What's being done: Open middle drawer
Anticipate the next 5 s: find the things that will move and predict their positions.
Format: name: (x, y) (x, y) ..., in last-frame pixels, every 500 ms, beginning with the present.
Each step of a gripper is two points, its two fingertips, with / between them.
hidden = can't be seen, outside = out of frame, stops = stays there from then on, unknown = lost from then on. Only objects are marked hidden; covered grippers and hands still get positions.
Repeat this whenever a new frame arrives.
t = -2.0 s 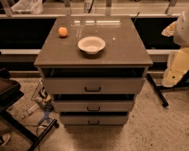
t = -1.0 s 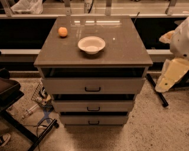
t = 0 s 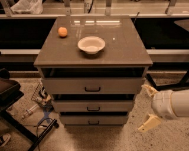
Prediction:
robot gripper: (142, 86)/(139, 130) (143, 82)/(139, 126) (137, 87)/(131, 128) (129, 94)/(122, 132) (122, 102)/(116, 137) (116, 105)/(111, 138) (109, 102)/(106, 134) (108, 99)/(106, 130) (109, 97)/(106, 127) (108, 97)/(106, 124) (107, 97)/(105, 119)

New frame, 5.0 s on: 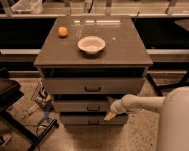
robot gripper: (107, 97)/(105, 119) (107, 98)/(104, 112) (107, 99)/(105, 109) (107, 100)/(105, 108) (107, 100)/(105, 108) (107, 100)/(105, 108) (107, 100)/(105, 108) (107, 99)/(104, 115) (107, 97)/(105, 123) (106, 99)/(104, 117) (108, 102)/(105, 115)

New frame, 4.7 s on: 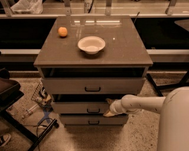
gray drawer with black handle: (93, 105) (93, 107) (93, 109) (93, 110) stops
robot gripper: (106, 99)/(104, 115) (108, 104)/(106, 115) (111, 108)/(109, 115) (115, 127)/(114, 131) (117, 142)/(116, 147) (116, 131)/(116, 135) (117, 118)/(117, 122) (118, 108)/(118, 111) (116, 105)/(116, 108) (114, 102)/(114, 105) (113, 104)/(113, 107)

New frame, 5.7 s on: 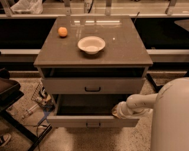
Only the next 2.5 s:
gray drawer with black handle: (93, 112) (93, 113) (93, 115) (93, 119) (93, 122) (93, 122)
robot gripper: (113, 110)/(112, 113) (113, 113)/(112, 116) (113, 118)/(113, 121) (113, 126)/(113, 130) (113, 129)/(113, 133) (113, 123)/(113, 135)

